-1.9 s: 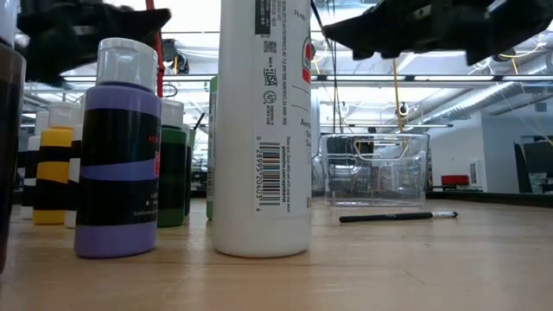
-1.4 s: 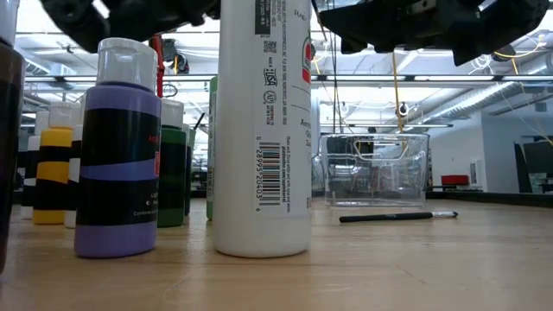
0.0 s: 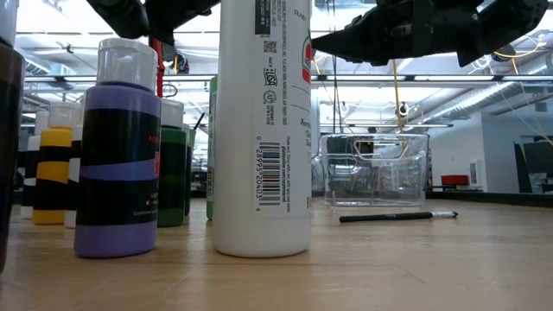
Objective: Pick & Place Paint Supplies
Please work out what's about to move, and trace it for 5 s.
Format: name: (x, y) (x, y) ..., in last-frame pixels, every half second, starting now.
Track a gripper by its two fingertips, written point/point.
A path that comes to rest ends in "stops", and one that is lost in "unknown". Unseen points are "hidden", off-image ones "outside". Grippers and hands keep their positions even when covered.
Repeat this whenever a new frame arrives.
thin dark paintbrush: hidden hidden (182, 81) (177, 114) hidden hidden hidden hidden hidden hidden hidden
robot's left gripper: outside outside (189, 33)/(189, 33) (183, 82)/(183, 82) (184, 107)/(184, 107) (190, 111)/(191, 110) (189, 82)/(190, 82) (176, 82)/(176, 82) (176, 85)/(176, 86) stops
robot's right gripper: (313, 40)/(313, 41) (323, 62)/(320, 63) (369, 71)/(362, 73) (390, 56)/(384, 58) (390, 56)/(384, 58) (390, 56)/(384, 58) (391, 58)/(384, 60) (351, 73)/(349, 74) (440, 95)/(436, 96) (463, 173)/(445, 171) (458, 191)/(441, 187)

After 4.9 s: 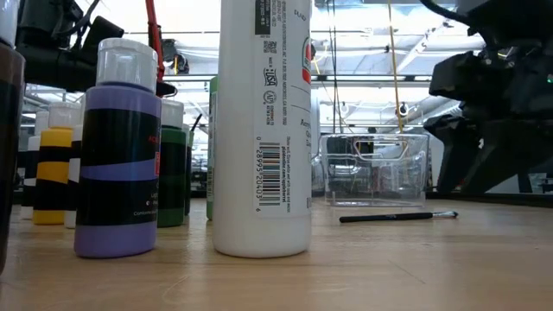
black brush with silver ferrule: (398, 217) (398, 217) (398, 217) (394, 216) (400, 130) (410, 23) hidden hidden hidden hidden hidden
robot's left gripper: (176, 87)/(176, 88) (176, 87)/(176, 87) (176, 85)/(176, 85) (176, 85)/(176, 85) (176, 81)/(176, 81) (176, 78)/(175, 79) (163, 52)/(161, 51) (164, 25)/(163, 24) outside outside outside
robot's right gripper: (454, 185)/(437, 182) (451, 196)/(437, 192) (450, 201)/(440, 200) (456, 207)/(455, 207) (440, 138)/(440, 138) (434, 24)/(434, 24) outside outside outside (245, 19)/(245, 19) (245, 23)/(245, 23)

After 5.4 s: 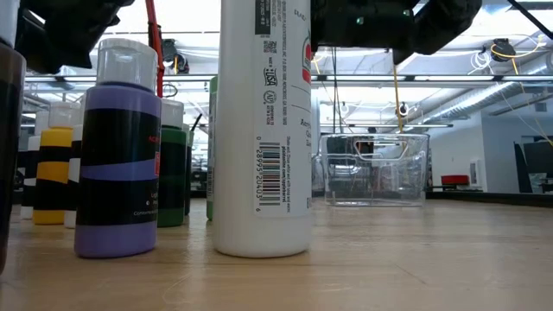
light green paint bottle: (232, 138) (232, 138) (232, 138) (232, 138) (232, 138) (232, 138) (232, 138) (232, 138) (232, 138) (229, 132) (229, 98)
robot's left gripper: outside outside outside outside outside (164, 15)/(164, 15) (169, 74)/(169, 74) (171, 78)/(171, 78) stops
robot's right gripper: (245, 17)/(245, 17) (245, 21)/(245, 21) (245, 20)/(245, 20) (246, 25)/(246, 25) (283, 42)/(283, 43) (362, 76)/(362, 76) (306, 8)/(304, 14) (243, 12)/(237, 35) (237, 57)/(231, 76) (238, 60)/(233, 73) (239, 21)/(236, 30)

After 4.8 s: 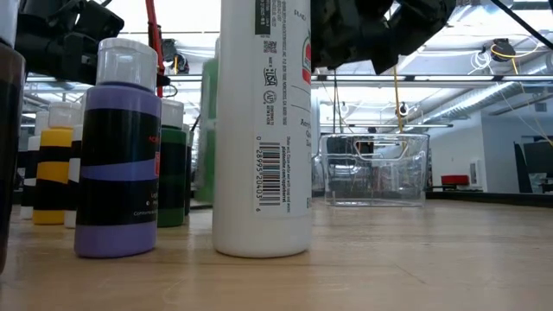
light green paint bottle: (225, 122) (257, 105) (304, 115) (331, 134) (329, 158) (329, 167) stops
robot's right gripper: (231, 45)/(228, 54) outside (324, 47)/(328, 48) (334, 96)/(339, 96) (325, 119)/(330, 120) (320, 117)/(330, 118) (323, 2)/(315, 20) outside/(292, 4) outside/(241, 13) outside/(238, 8) outside

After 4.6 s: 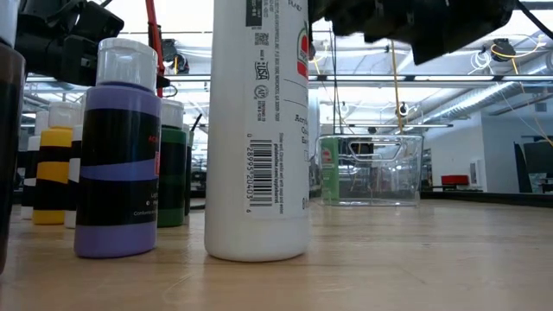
large white paint bottle: (258, 112) (258, 112) (265, 98) (281, 62) (297, 27) (317, 29) (341, 88) (355, 130) (353, 147) (352, 158) (353, 163)
robot's right gripper: outside outside outside/(231, 15) outside outside outside (339, 54)/(343, 55) (353, 91)/(358, 92) (354, 107)/(359, 109) (345, 124)/(351, 126) (345, 90)/(354, 95)

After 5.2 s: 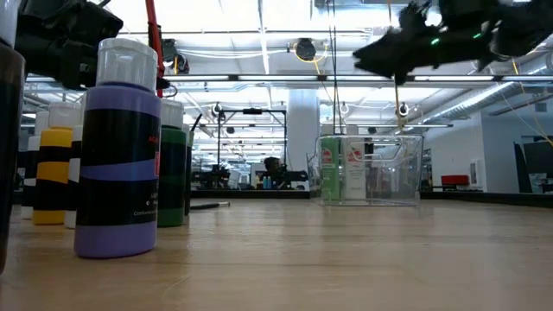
robot's left gripper: (170, 83)/(169, 83) (175, 74)/(175, 74) (175, 71)/(175, 71) (155, 59)/(155, 59) (144, 60)/(144, 60) (148, 62)/(147, 61) (147, 62)/(147, 61) (147, 61)/(147, 61) (148, 55)/(147, 54) (148, 35)/(147, 33) outside
robot's right gripper: (356, 50)/(359, 59) (404, 56)/(403, 57) (415, 60)/(415, 60) (422, 66)/(422, 66) (436, 64)/(436, 64) (437, 69)/(436, 70) (436, 61)/(435, 62) (437, 62)/(435, 63) (437, 64)/(435, 64) stops

